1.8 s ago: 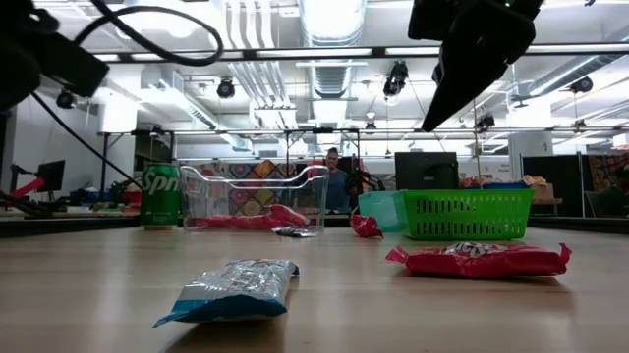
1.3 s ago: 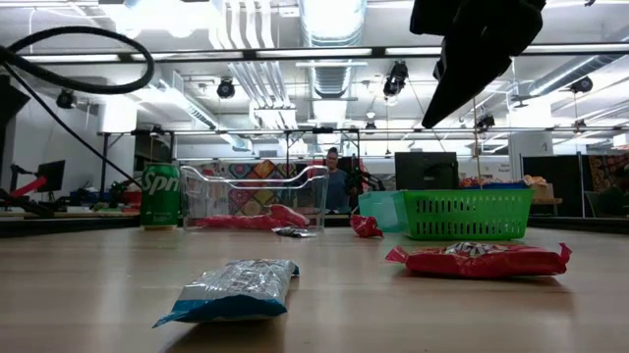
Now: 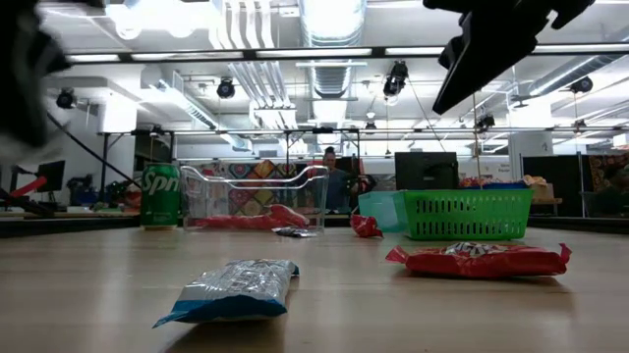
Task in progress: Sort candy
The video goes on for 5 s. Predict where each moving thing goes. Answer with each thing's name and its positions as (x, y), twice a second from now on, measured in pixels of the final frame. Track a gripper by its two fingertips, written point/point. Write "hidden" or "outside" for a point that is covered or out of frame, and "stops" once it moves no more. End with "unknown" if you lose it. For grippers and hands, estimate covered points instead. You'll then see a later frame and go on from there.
blue and silver candy packet: (12, 147) (140, 8) (274, 2) (279, 4) (283, 5) (288, 7) (302, 13) (341, 72) (378, 135) (393, 178) (385, 186)
robot's left gripper: (29, 152)/(28, 152) outside outside outside outside outside outside outside (255, 64)/(255, 58) (255, 79)/(255, 74) (256, 79)/(255, 74)
robot's right gripper: (442, 105)/(438, 109) (391, 32)/(385, 41) outside (330, 14)/(331, 24) (332, 25)/(333, 32) outside/(314, 9) outside outside (385, 136)/(386, 136) (400, 176)/(401, 176) (379, 179)/(380, 180)

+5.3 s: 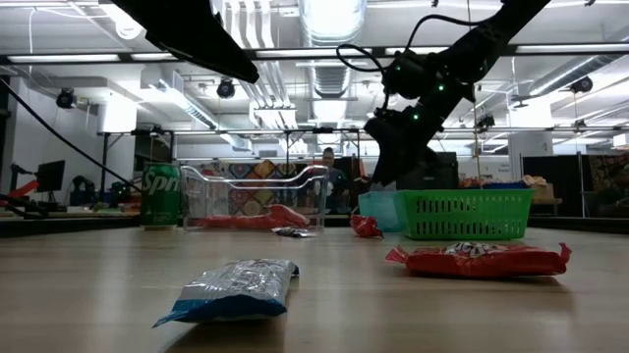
dark brown candy packet: (294, 232) (294, 232) (294, 232) (294, 232) (290, 231) (286, 231) (308, 209) (359, 160) (432, 176) (426, 179) hidden
robot's left gripper: (256, 78)/(255, 74) (255, 81)/(252, 76) (225, 80)/(216, 76) (191, 110)/(181, 106) (193, 102)/(182, 98) (201, 118)/(191, 113) (198, 117)/(185, 110) (199, 115)/(187, 107) (207, 107)/(196, 100) (213, 106)/(203, 100) (215, 104)/(206, 98)
robot's right gripper: (376, 178)/(383, 180) (360, 151)/(369, 157) (338, 131)/(348, 136) (291, 175)/(307, 181) (291, 227)/(309, 223) (295, 238)/(303, 235) (298, 222)/(299, 222) (350, 158)/(350, 158) (451, 173)/(451, 173) (438, 177)/(436, 175) (425, 161)/(424, 158)

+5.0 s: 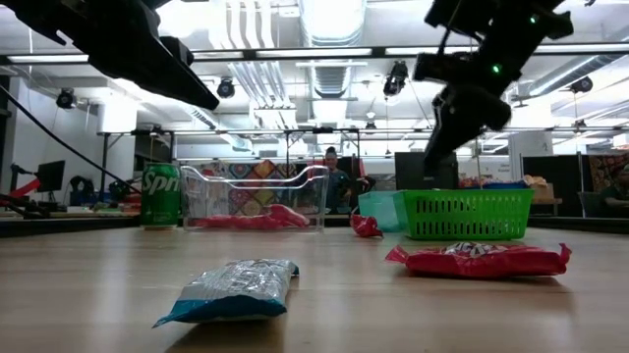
red KitKat bar: (480, 260) (480, 260) (480, 259) (483, 255) (486, 252) (453, 247) (341, 106) (305, 57) (303, 56) (302, 59) (302, 66)
robot's left gripper: (215, 104)/(206, 98) (216, 104)/(208, 96) (227, 90)/(221, 80) (235, 76)/(229, 65) (237, 70)/(232, 57) (243, 55)/(238, 40) (252, 42)/(244, 22) (275, 62)/(274, 48) (282, 55)/(285, 42) (286, 46)/(286, 36) (283, 50)/(284, 50)
robot's right gripper: (425, 161)/(424, 158) (415, 120)/(415, 126) (471, 143)/(464, 149) (505, 193)/(490, 194) (507, 260)/(477, 251) (474, 271)/(463, 266) (353, 124)/(354, 122) (309, 78)/(311, 77) (306, 76)/(307, 75) (305, 77)/(307, 77) (317, 78)/(324, 80)

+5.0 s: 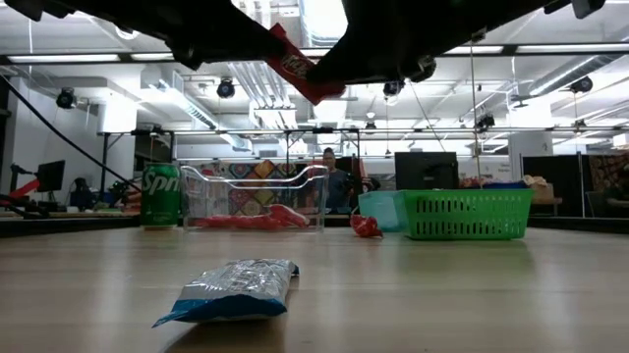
red KitKat bar: (303, 66) (287, 90) (263, 138) (239, 185) (218, 220) stops
red KitKat bar: hidden hidden hidden hidden hidden hidden hidden hidden hidden (627, 248) (481, 174)
robot's left gripper: (284, 50)/(284, 49) (276, 72)/(276, 72) (246, 154)/(246, 154) (240, 158)/(245, 157) (251, 139)/(259, 136) (260, 108)/(263, 102) (263, 105)/(266, 98) (265, 102)/(268, 95) (265, 102)/(268, 95) (265, 99)/(268, 90) (274, 83)/(275, 71)
robot's right gripper: (316, 80)/(324, 81) (333, 72)/(341, 75) (340, 87)/(347, 90) (341, 92)/(348, 94) (337, 108)/(341, 113) (539, 197)/(536, 204) outside outside outside outside (528, 199)/(528, 199)

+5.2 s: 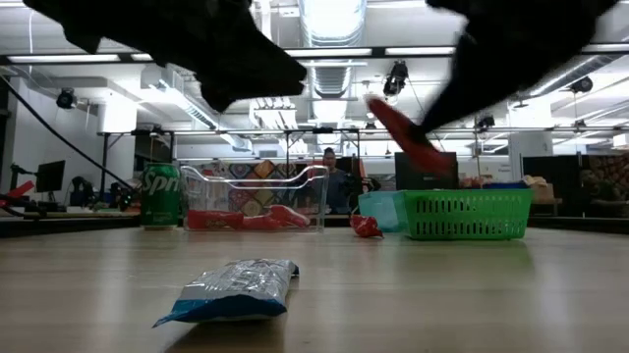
red KitKat bar: (409, 136) (352, 85) (339, 74) (341, 85) (341, 87) (336, 96) (292, 124) (259, 183) (251, 215) stops
robot's left gripper: (299, 87)/(302, 75) (327, 80)/(327, 66) (331, 60)/(334, 43) (335, 71)/(336, 68) (335, 70)/(335, 70) (334, 69)/(334, 69) (294, 106)/(294, 106) (250, 150)/(252, 150) (252, 150)/(255, 150) (275, 117)/(277, 116) (286, 116)/(287, 116)
robot's right gripper: (417, 134)/(417, 134) (352, 79)/(352, 79) (351, 81)/(351, 81) (352, 84)/(352, 84) (353, 82)/(353, 82) (352, 78)/(358, 82) (352, 46)/(364, 59) (352, 52)/(365, 64) (356, 57)/(367, 71) (479, 172)/(487, 178) outside

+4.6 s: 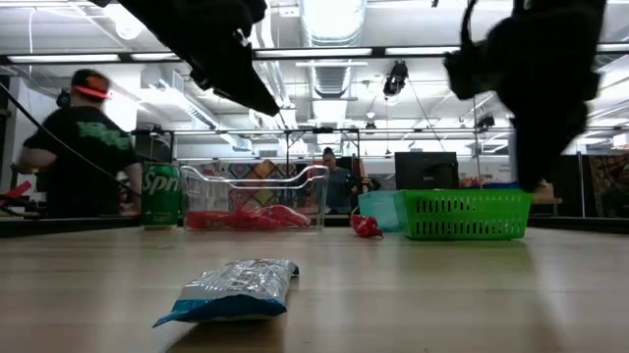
dark brown candy packet: hidden hidden hidden hidden hidden hidden (424, 64) (439, 109) (461, 171) hidden hidden
robot's left gripper: (275, 113)/(277, 112) (288, 118)/(289, 119) (289, 117)/(289, 117) (294, 110)/(294, 110) (299, 102)/(300, 102) (301, 91)/(301, 90) (300, 43)/(299, 39) (270, 9)/(267, 3) (267, 23)/(264, 17) (267, 22)/(264, 16) (260, 38)/(258, 32)
robot's right gripper: (522, 181)/(527, 187) outside outside outside outside outside (469, 46)/(469, 47) (440, 151)/(440, 150) (448, 165)/(449, 164) (449, 168)/(451, 167) (439, 160)/(448, 157)

